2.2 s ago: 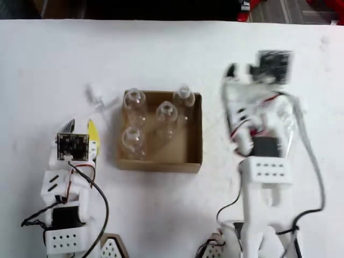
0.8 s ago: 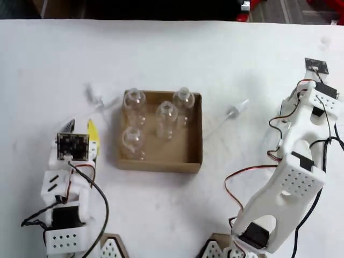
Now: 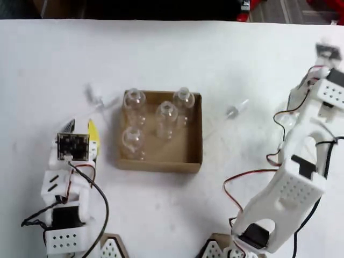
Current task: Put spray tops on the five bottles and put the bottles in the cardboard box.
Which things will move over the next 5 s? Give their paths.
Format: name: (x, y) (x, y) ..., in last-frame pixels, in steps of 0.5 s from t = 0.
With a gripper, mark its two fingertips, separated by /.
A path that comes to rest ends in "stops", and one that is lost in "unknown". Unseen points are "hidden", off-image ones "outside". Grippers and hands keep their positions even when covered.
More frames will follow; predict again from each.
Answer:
clear plastic bottle: (288, 120) (278, 112) (247, 119) (215, 127) (184, 134) (186, 138) (187, 138) (186, 135) (185, 137) (186, 141) (189, 145)
right gripper: (289, 102)/(303, 108) (279, 81)/(296, 84) (245, 91)/(260, 92) (211, 102)/(224, 100) (177, 112)/(189, 108) (180, 117)/(191, 112) (181, 116)/(192, 111) (180, 112)/(192, 107) (179, 115)/(191, 111) (180, 122)/(192, 118) (184, 129)/(198, 125)

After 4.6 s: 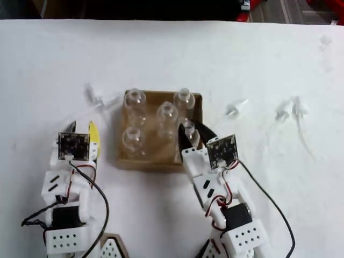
clear plastic bottle: (187, 142) (189, 146) (190, 149) stops
left gripper: (75, 121)/(91, 120) (75, 121)/(91, 120) (75, 121)/(91, 120) (75, 121)/(91, 120) (76, 121)/(91, 121) (70, 113)/(87, 115) (65, 103)/(83, 107) (68, 88)/(88, 92) (77, 83)/(101, 83) (81, 89)/(107, 85) (82, 91)/(107, 89)
right gripper: (181, 123)/(192, 119) (185, 131)/(200, 127) (185, 132)/(210, 124) (229, 125)/(258, 124) (254, 117)/(282, 122) (260, 116)/(287, 122) (259, 117)/(286, 122) (257, 118)/(284, 123) (258, 115)/(285, 120) stops

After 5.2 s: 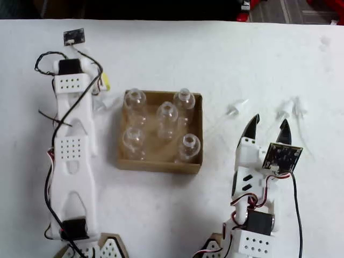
white spray top: (96, 101) (95, 102) (91, 103) (86, 104) (85, 105) hidden hidden hidden hidden (74, 51) (91, 43)
left gripper: (83, 91)/(107, 90) (83, 96)/(101, 99) (80, 97)/(97, 102) (74, 93)/(94, 96) (73, 93)/(93, 97) (75, 88)/(92, 91) (75, 73)/(88, 74) (68, 51)/(80, 51) (66, 41)/(80, 41) (68, 39)/(84, 39) (86, 26)/(102, 28)

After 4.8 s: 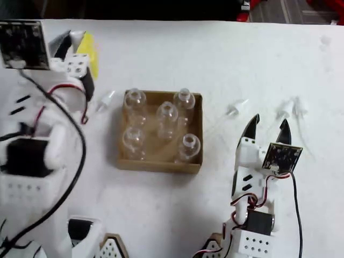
white spray top: (75, 45) (123, 39) (128, 44) (130, 60) (132, 70) (134, 76) (137, 91) (137, 95) stops
left gripper: (70, 30)/(87, 32) (118, 19)/(134, 22) (126, 25)/(140, 28) (128, 42)/(141, 45) (128, 53)/(140, 56) (130, 59)/(143, 61) (129, 65)/(152, 67) (104, 58)/(123, 58) (98, 66)/(116, 67) (97, 80)/(117, 83) (97, 91)/(118, 96)

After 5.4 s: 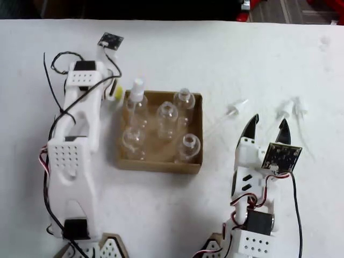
white spray top: (100, 109) (100, 109) (100, 109) (100, 109) hidden hidden hidden (64, 28) (81, 56) (109, 70) (124, 75)
left gripper: (99, 94)/(119, 98) (101, 91)/(110, 95) (98, 93)/(115, 97) (96, 93)/(113, 97) (93, 82)/(103, 84) (83, 52)/(95, 52) (69, 25)/(86, 24) (57, 8)/(82, 9) (75, 34)/(96, 39) (104, 49)/(122, 53) (122, 55)/(138, 60)

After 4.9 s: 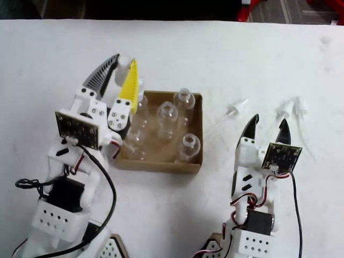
white spray top: (121, 74) (135, 78) (134, 92) (135, 92) (130, 88) (133, 87) (135, 92) (136, 98) (132, 106) (127, 112) (130, 118)
left gripper: (119, 54)/(135, 59) (134, 58)/(149, 64) (133, 73)/(147, 78) (134, 74)/(148, 79) (127, 67)/(143, 73) (131, 68)/(146, 74) (133, 73)/(147, 79) (135, 81)/(149, 86) (130, 88)/(142, 92) (122, 97)/(135, 98) (126, 104)/(138, 105)

